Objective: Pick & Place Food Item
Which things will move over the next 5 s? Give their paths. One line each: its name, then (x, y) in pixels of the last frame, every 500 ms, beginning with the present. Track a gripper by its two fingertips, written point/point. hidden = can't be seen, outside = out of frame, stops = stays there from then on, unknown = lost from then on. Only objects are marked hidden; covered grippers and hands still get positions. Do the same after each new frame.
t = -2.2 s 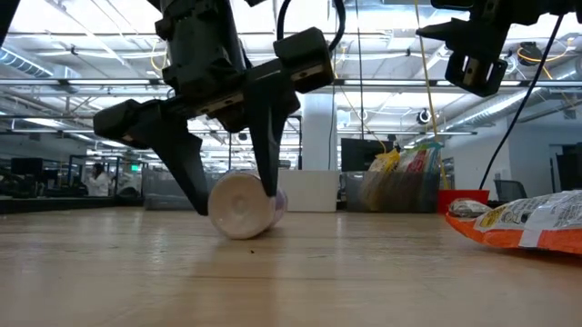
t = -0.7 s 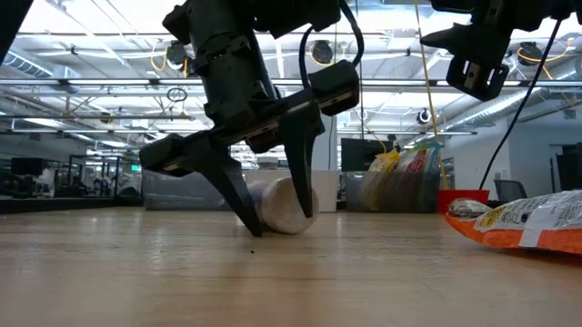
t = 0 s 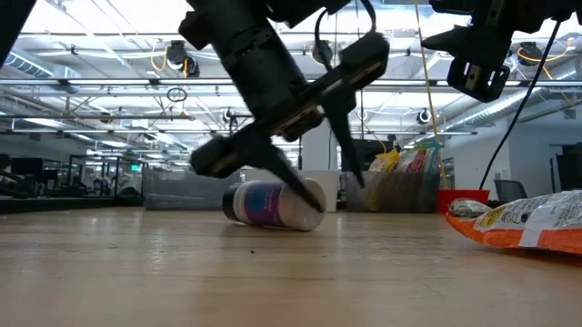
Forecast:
spice bottle with purple label: (275, 204) (265, 203) (269, 203) (269, 203) (263, 203) (270, 203) (265, 204) (266, 204) (264, 204) (260, 204) (256, 204)
robot's left gripper: (312, 207)/(350, 184) (289, 208)/(332, 180) (129, 170)/(173, 155) (206, 90)/(239, 75) (220, 113)/(249, 97) (182, 127)/(210, 119) (195, 34)/(214, 18) outside outside stops
robot's right gripper: (431, 10)/(425, 47) (438, 10)/(430, 48) (446, 35)/(438, 70) (405, 63)/(403, 90) (403, 69)/(402, 94) (399, 24)/(393, 55) outside/(298, 29) (240, 105)/(260, 141) (271, 154)/(297, 171) (265, 185)/(296, 199) (267, 214)/(299, 224)

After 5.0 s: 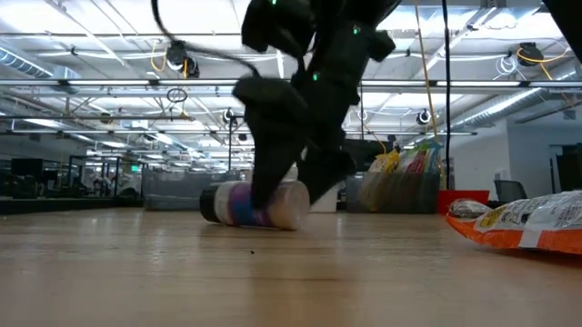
spice bottle with purple label: (256, 204) (251, 204) (252, 196) (257, 149) (287, 81) (317, 14) hidden (342, 0) (341, 0) hidden hidden
robot's right gripper: (267, 214)/(299, 224) (286, 231)/(312, 234) (287, 230)/(307, 233) (276, 160)/(294, 170) (290, 39)/(301, 58) (333, 10)/(334, 31) outside/(352, 11) (358, 4)/(354, 23) (357, 6)/(354, 24) (349, 3)/(348, 22) outside/(343, 11)

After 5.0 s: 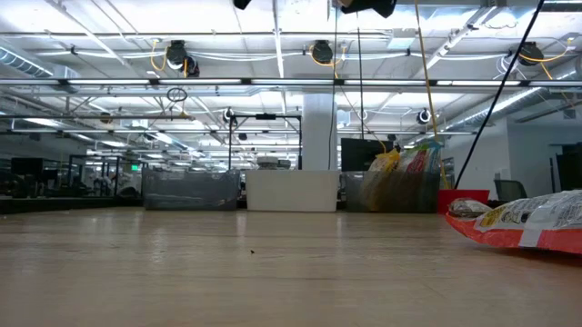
spice bottle with purple label: hidden hidden hidden hidden hidden (329, 0) (330, 0) (322, 40) (313, 80) (304, 120) (296, 151)
robot's left gripper: outside outside outside outside outside outside outside (291, 12)/outside (298, 57)/(306, 46) (298, 111)/(307, 103) (289, 136)/(299, 131)
robot's right gripper: outside/(343, 11) outside/(343, 11) outside/(347, 14) outside/(346, 15) outside/(344, 14) outside/(344, 15) outside/(348, 20) (396, 2)/(395, 21) (389, 15)/(394, 40) (398, 23)/(393, 61) (415, 24)/(405, 61)

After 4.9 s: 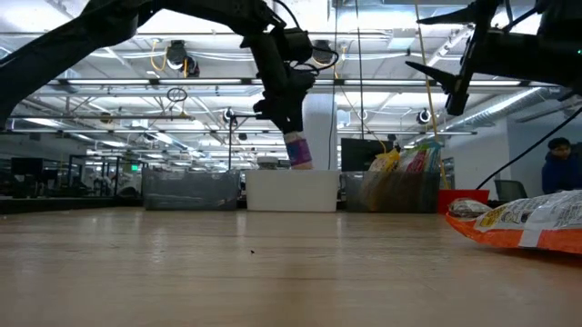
spice bottle with purple label: (296, 148) (293, 165) (292, 180) (295, 182) stops
robot's left gripper: (290, 134)/(300, 129) (288, 151)/(298, 148) (288, 168)/(298, 165) (289, 169)/(301, 166) (296, 144)/(309, 141) (304, 62)/(317, 46) outside outside outside (210, 20)/outside (212, 29)/(215, 1)
robot's right gripper: (415, 24)/(405, 61) (414, 29)/(404, 66) (413, 31)/(404, 69) (412, 32)/(404, 69) (412, 32)/(404, 69) (410, 42)/(405, 77) (408, 58)/(406, 91) (405, 76)/(408, 108) (402, 95)/(408, 125) (394, 8)/(388, 43) (365, 41)/(379, 62)

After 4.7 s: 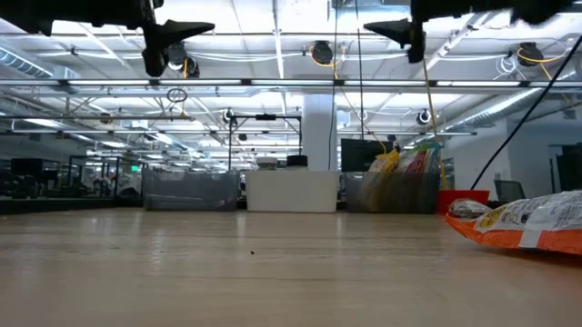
orange taco mix packet: (476, 211) (476, 211) (476, 211) (476, 211) (476, 211) (476, 211) (475, 211) (471, 211) (465, 210) (439, 177) (413, 144)
robot's left gripper: (215, 23)/outside (211, 32)/(215, 5) (212, 32)/(215, 5) (213, 34)/(216, 7) (215, 31)/(217, 3) (215, 32)/(217, 4) (214, 35)/(217, 7) (214, 37)/(217, 11) (214, 38)/(217, 11) (217, 31)/(218, 3) (251, 19)/outside
robot's right gripper: outside/(363, 24) (376, 56)/(392, 74) (414, 92)/(434, 103) (471, 130)/(497, 135) (487, 174)/(518, 185) (491, 207)/(525, 220) (474, 206)/(504, 220) (472, 209)/(490, 218) (468, 207)/(469, 208) (410, 134)/(410, 134) (401, 99)/(401, 99)

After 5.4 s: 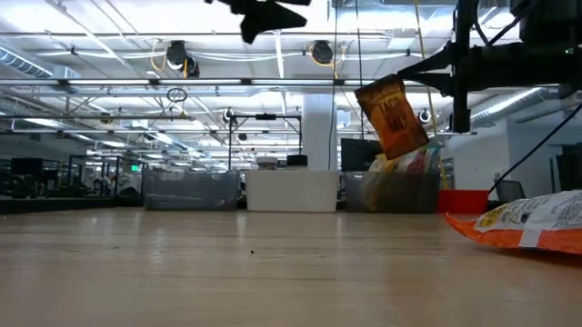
orange taco mix packet: (392, 117) (376, 95) (376, 78) (376, 74) (378, 70) (376, 70) (352, 73) (332, 68) (323, 63) (327, 59) (328, 58)
robot's left gripper: (304, 21)/outside (339, 32)/(343, 18) (351, 45)/(355, 31) (348, 48)/(351, 40) (351, 43)/(351, 42) (350, 41)/(350, 41) (329, 50)/(329, 50) (316, 31)/(316, 31) (308, 24)/(308, 24) stops
robot's right gripper: (397, 75)/(397, 75) (381, 54)/(381, 54) (377, 38)/(377, 38) (378, 33)/(378, 33) (379, 26)/(379, 26) (381, 17)/(380, 20) outside/(381, 21) outside/(356, 9) outside outside/(322, 15) (327, 6)/(324, 22)

